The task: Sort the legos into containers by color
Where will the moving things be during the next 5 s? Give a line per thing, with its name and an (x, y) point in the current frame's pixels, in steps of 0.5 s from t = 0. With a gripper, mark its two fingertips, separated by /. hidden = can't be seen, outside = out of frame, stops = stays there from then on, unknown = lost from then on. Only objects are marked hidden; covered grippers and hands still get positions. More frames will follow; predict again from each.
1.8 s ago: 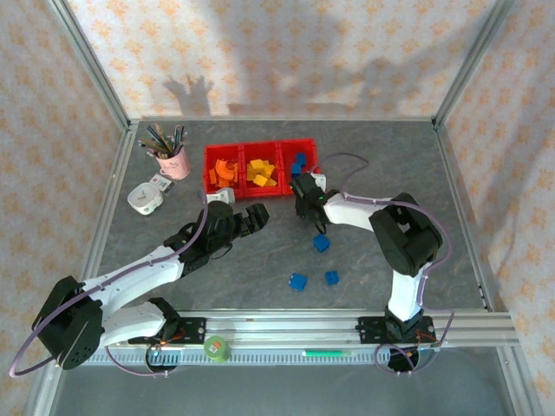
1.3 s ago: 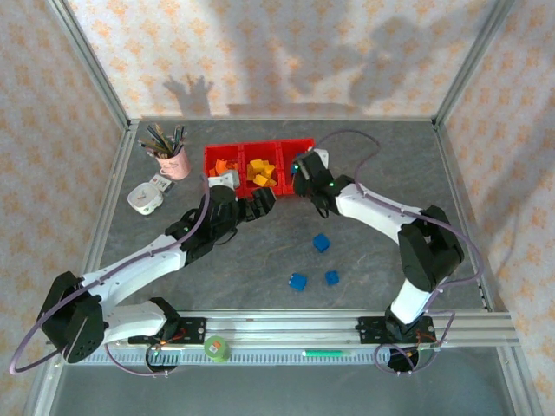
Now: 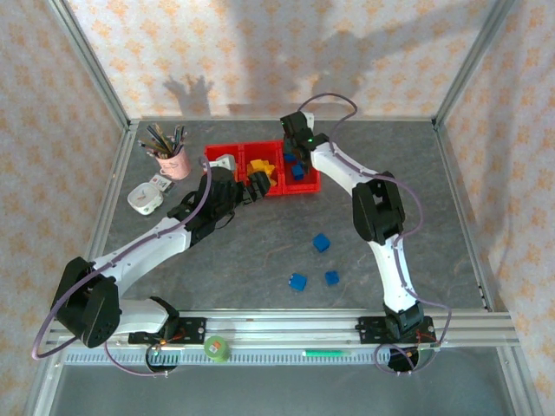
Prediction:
blue lego brick: (321, 243) (321, 243) (320, 244) (319, 245) hidden hidden hidden (304, 176) stops
robot's left gripper: (238, 187)/(264, 177) (242, 194)/(268, 186) (250, 220)/(275, 213) (248, 224)/(272, 216) (247, 224)/(272, 216) (246, 223)/(271, 215) (236, 206)/(261, 197) (235, 203)/(261, 193) (238, 201)/(263, 192) (241, 219)/(266, 211) (234, 233)/(259, 226)
robot's right gripper: (291, 143)/(306, 144) (305, 166)/(324, 169) (310, 221)/(331, 222) (302, 237)/(319, 237) (311, 239)/(322, 238) (309, 229)/(318, 228) (304, 169)/(314, 170) (301, 157)/(312, 157) (297, 161)/(313, 161) (300, 204)/(320, 204) (288, 250)/(311, 250)

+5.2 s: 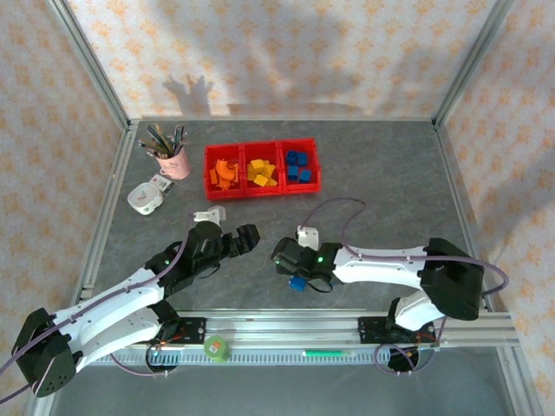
blue lego brick: (297, 282) hidden hidden hidden hidden hidden (301, 164) stops
robot's left gripper: (232, 237)/(256, 230) (227, 240)/(251, 233) (223, 241)/(248, 233) (220, 241)/(245, 234) (216, 226)/(242, 216) (223, 206)/(249, 195) (222, 198)/(248, 187) (227, 203)/(253, 194) (242, 228)/(267, 223) (242, 238)/(266, 231) (240, 238)/(264, 231)
robot's right gripper: (285, 260)/(309, 262) (284, 278)/(309, 281) (282, 273)/(302, 277) (284, 273)/(297, 275) (292, 200)/(304, 202) (289, 155)/(301, 156) (286, 140)/(302, 140) (298, 163)/(321, 164) (313, 234)/(338, 236) (312, 266)/(338, 268) (311, 277)/(329, 277)

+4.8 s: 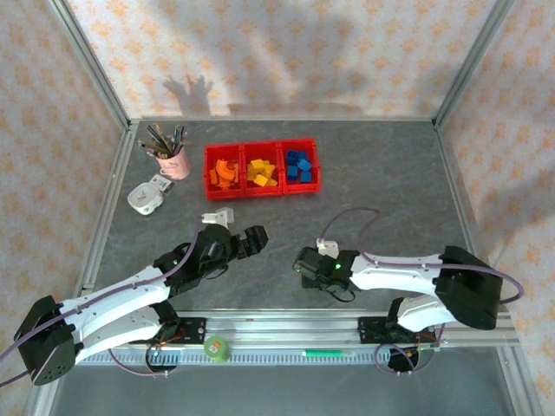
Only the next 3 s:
robot's left gripper: (240, 238)/(264, 231) (240, 238)/(264, 231) (241, 230)/(266, 224) (222, 208)/(248, 199) (220, 202)/(245, 190) (217, 200)/(242, 188) (156, 193)/(183, 175)
robot's right gripper: (310, 277)/(332, 277) (313, 275)/(325, 275) (308, 256)/(317, 256) (295, 182)/(304, 183) (294, 148)/(304, 149) (293, 147)/(315, 149) (363, 159)/(393, 173)

